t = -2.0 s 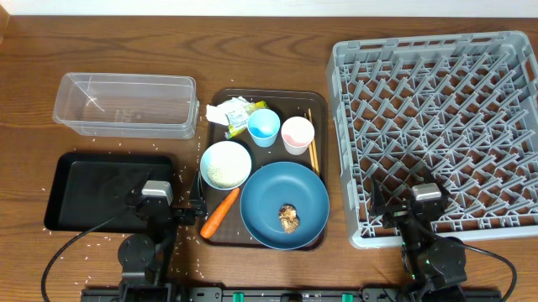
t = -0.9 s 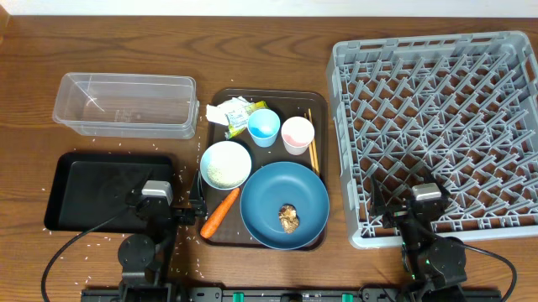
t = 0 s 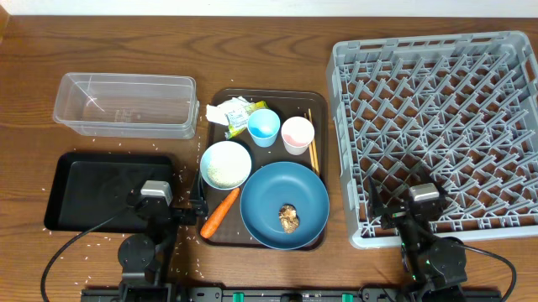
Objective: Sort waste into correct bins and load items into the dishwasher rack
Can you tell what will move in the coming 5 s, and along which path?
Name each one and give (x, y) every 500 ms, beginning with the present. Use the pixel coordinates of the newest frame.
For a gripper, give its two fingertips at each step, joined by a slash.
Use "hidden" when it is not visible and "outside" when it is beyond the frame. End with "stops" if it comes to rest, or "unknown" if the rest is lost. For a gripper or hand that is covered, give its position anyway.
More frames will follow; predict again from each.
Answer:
light blue cup: (264, 128) (264, 128) (264, 128) (265, 128) (265, 129) (263, 128) (250, 103) (271, 119) (274, 125) (289, 126) (370, 120)
robot's left gripper: (157, 170)/(200, 174) (150, 147)/(197, 151) (198, 96)/(241, 100) (232, 112)/(258, 114) (247, 127)/(262, 129) (249, 125)/(250, 125) (235, 98)/(236, 98) (257, 112)/(257, 112) (262, 118)/(262, 118) (263, 117)/(263, 119) (226, 88)/(231, 99)
robot's right gripper: (371, 177)/(417, 168) (377, 182)/(424, 171) (353, 160)/(396, 151) (382, 146)/(423, 162) (385, 150)/(425, 168) (385, 152)/(425, 171) (348, 123)/(373, 118) (302, 150)/(311, 116) (281, 154)/(292, 108) (275, 145)/(282, 118) (353, 130)/(370, 118)

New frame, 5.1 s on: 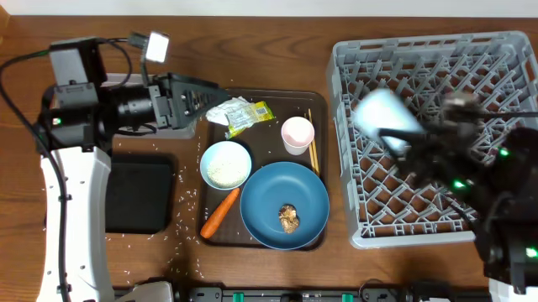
light blue cup: (387, 119) (517, 162) (521, 179) (517, 181) (515, 181) hidden hidden hidden hidden (517, 180) (517, 180)
pink cup: (298, 135) (298, 135) (298, 135) (298, 135) (298, 135) (298, 135) (290, 136) (275, 111) (288, 131) (286, 134) (297, 132)
robot's left gripper: (217, 85)/(223, 95) (215, 85)/(221, 94) (215, 86)/(222, 94) (213, 87)/(222, 94) (237, 103)/(268, 114) (264, 119)/(289, 129) (279, 133)/(281, 134) (262, 103)/(263, 103) (279, 121)/(279, 121) (280, 127)/(280, 127) (281, 127)/(281, 127)
robot's right gripper: (382, 130)/(402, 125) (513, 163)/(533, 186) (534, 174)/outside (524, 159)/(535, 198) (502, 111)/(521, 143) (471, 134)/(499, 165) (470, 136)/(500, 166) (421, 133)/(453, 137) (335, 139)/(360, 106) (283, 158)/(294, 121) (284, 159)/(293, 130)

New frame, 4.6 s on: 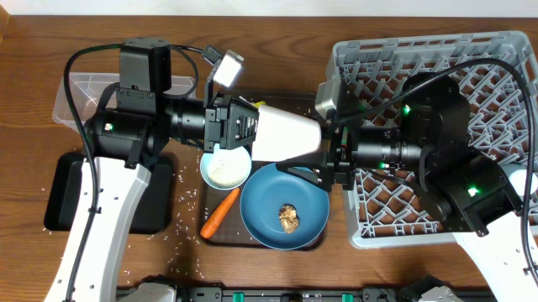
pink cup: (285, 134) (302, 131) (347, 124) (470, 115) hidden (488, 180) (480, 183) (471, 187) stops
robot's left gripper: (279, 127)/(279, 127) (282, 128)/(282, 129) (282, 118)/(282, 127) (281, 116)/(282, 125) (281, 116)/(282, 125) (281, 116)/(282, 125) (281, 115)/(282, 124) (262, 117)/(272, 120) (197, 111)/(218, 110) (226, 117)/(245, 118) (241, 125)/(243, 125)
robot's right gripper: (279, 159)/(288, 128) (288, 161)/(299, 132) (333, 140)/(355, 123) (456, 133)/(484, 146) (503, 168)/(523, 191) (480, 173)/(500, 194) (465, 166)/(491, 194) (455, 135)/(481, 158) (421, 119)/(455, 128) (420, 119)/(451, 133) (420, 118)/(450, 132)

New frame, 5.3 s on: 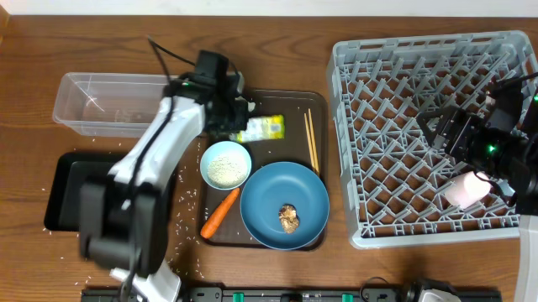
yellow-green wrapper: (259, 128) (187, 104) (176, 96) (181, 109) hidden hidden hidden hidden hidden hidden hidden
crumpled white napkin: (230, 111) (230, 111) (230, 111) (230, 111) (230, 111) (231, 103) (232, 95) hidden hidden hidden hidden
robot's left gripper: (243, 123)/(244, 123) (164, 95)/(164, 94) (143, 94)/(152, 89) (178, 91)/(197, 89) (228, 109)/(246, 113) (234, 115)/(244, 118) (224, 94)/(225, 94) (144, 93)/(171, 90) (169, 102)/(200, 102) (200, 150)/(228, 154) (197, 199)/(220, 198)

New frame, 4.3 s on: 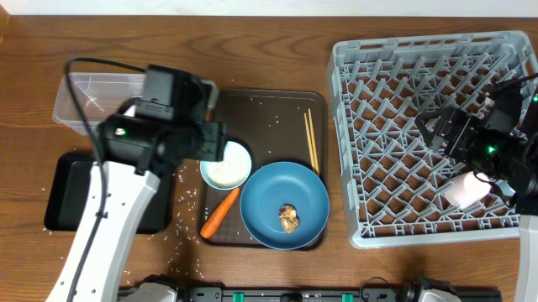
orange carrot: (219, 213) (219, 213) (219, 213) (219, 213) (220, 215) (221, 216) (205, 215) (164, 210) (124, 205) (126, 196) (138, 186)
robot's left gripper: (201, 135)/(229, 140) (194, 176)/(217, 176) (206, 219)/(230, 220) (212, 217)/(232, 218) (215, 220)/(231, 220) (219, 219)/(230, 219) (221, 223)/(227, 223) (193, 206)/(198, 205) (116, 199)/(120, 194) (127, 209)/(134, 188) (154, 158)/(178, 145)

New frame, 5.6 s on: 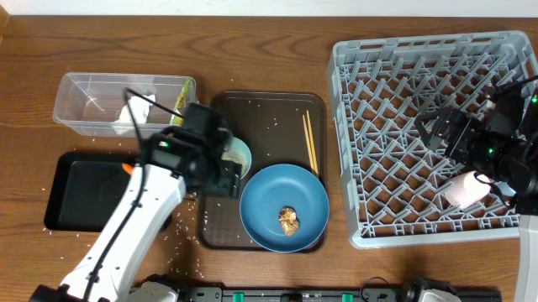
blue plate: (284, 208) (284, 208) (282, 213) (279, 223) (265, 220) (206, 171) (123, 173) (64, 173) (113, 148) (162, 124) (243, 123)
brown food scrap: (288, 221) (288, 221) (285, 227) (280, 235) (268, 233) (231, 187) hidden hidden hidden hidden (119, 173)
light blue bowl of rice: (226, 159) (226, 159) hidden hidden hidden hidden hidden (224, 172) stops
dark brown tray: (264, 171) (264, 171) (263, 175) (262, 181) (261, 186) stops
pair of wooden chopsticks: (312, 155) (312, 155) (311, 159) (310, 166) (309, 172) stops
robot's left gripper: (211, 182)/(241, 186) (229, 214)/(252, 221) (241, 213)/(254, 217) (247, 217)/(248, 217) (242, 208)/(243, 208) (154, 179)/(155, 179) (61, 195)/(62, 195) (35, 185)/(37, 185) (30, 179)/(31, 179) (95, 143)/(96, 142) (202, 125)/(203, 125)
robot's right gripper: (418, 121)/(457, 140) (418, 120)/(457, 140) (418, 120)/(457, 139) (419, 118)/(458, 137) (419, 118)/(458, 137) (419, 117)/(458, 136) (420, 112)/(460, 130) (422, 105)/(462, 123) (423, 105)/(462, 123) (394, 106)/(428, 116) (307, 131)/(338, 118)

